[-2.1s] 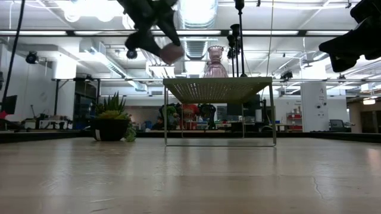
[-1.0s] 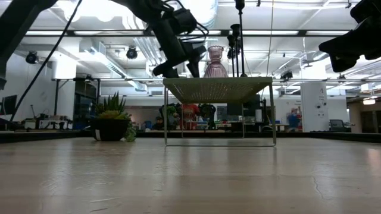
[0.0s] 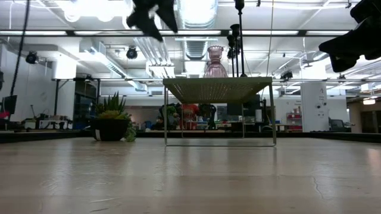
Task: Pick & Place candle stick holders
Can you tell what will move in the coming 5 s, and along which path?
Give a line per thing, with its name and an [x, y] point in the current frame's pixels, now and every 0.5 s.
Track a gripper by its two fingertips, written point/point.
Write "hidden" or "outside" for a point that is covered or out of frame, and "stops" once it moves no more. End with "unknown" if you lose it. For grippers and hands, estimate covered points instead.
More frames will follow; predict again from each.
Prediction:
robot's left gripper: [162, 41]/[176, 35] outside outside outside outside outside outside outside outside outside outside
robot's right gripper: [320, 48]/[320, 48] [320, 48]/[320, 48] [320, 48]/[320, 48] [320, 48]/[320, 48] [313, 10]/[313, 10] [347, 5]/[344, 8] outside outside outside outside outside

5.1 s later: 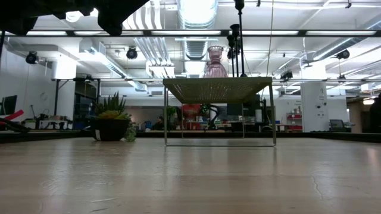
green leaf-patterned ceramic holder: hidden [380, 145] [356, 146] [305, 146] [245, 146] [182, 145] [141, 144] [132, 144] [123, 143] [120, 143] [120, 143]
robot's left gripper: outside outside outside outside [152, 2]/outside [152, 3]/outside [152, 5]/outside [152, 8]/outside [151, 20]/outside [148, 25]/outside [149, 27]/outside
robot's right gripper: outside outside outside/[365, 144] [339, 115]/[311, 122] [323, 155]/[294, 153] [232, 151]/[225, 148] [159, 116]/[168, 121] [169, 87]/[173, 96] [243, 27]/[241, 29] [305, 38]/[305, 38] [330, 22]/[330, 22]

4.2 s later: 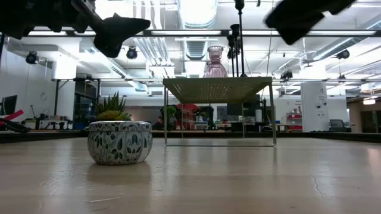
green leaf-patterned ceramic holder: [120, 143] [120, 143] [120, 143] [120, 143] [120, 143] [120, 143] [120, 143] [121, 143] [123, 142] [132, 131] [153, 102]
robot's left gripper: [148, 23]/outside [149, 27]/outside [149, 29]/outside [149, 30]/outside [154, 33]/outside [142, 51]/[120, 12] [132, 107]/[111, 91] [125, 138]/[103, 138] [127, 140]/[112, 143] [132, 133]/[118, 135] [154, 72]/[152, 57]
robot's right gripper: [270, 25]/[270, 26] [320, 40]/[320, 40] [335, 22]/[335, 22] [342, 41]/[342, 41] [332, 43]/[332, 44] stops

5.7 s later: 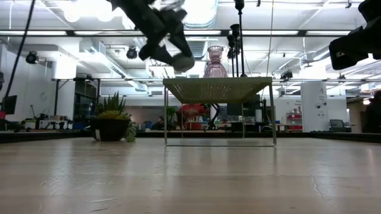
green leaf-patterned ceramic holder: [183, 62] [188, 77] [191, 83] stops
robot's left gripper: [177, 64]/[189, 55] [181, 83]/[194, 78] [185, 81]/[198, 76] [176, 77]/[190, 73] [129, 62]/[129, 51] outside outside outside outside outside outside

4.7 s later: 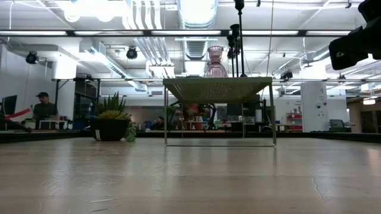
pale pink patterned ceramic holder: hidden hidden [138, 74] [176, 60] [185, 72] [188, 74] [190, 74] [193, 70] [193, 71] stops
robot's left gripper: outside [46, 134]/[29, 130] [144, 78]/[147, 65] [171, 71]/[181, 62] [180, 81]/[191, 75] [184, 80]/[196, 74] [183, 76]/[195, 67] [185, 69]/[194, 62] [180, 72]/[191, 65] [174, 79]/[184, 74] [157, 82]/[162, 79]

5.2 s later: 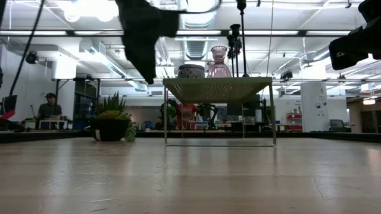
robot's left gripper: [151, 83]/[154, 79] [117, 101]/[116, 93] [119, 59]/[119, 59] [98, 52]/[98, 52] [88, 50]/[87, 49] [89, 54]/[88, 54] stops

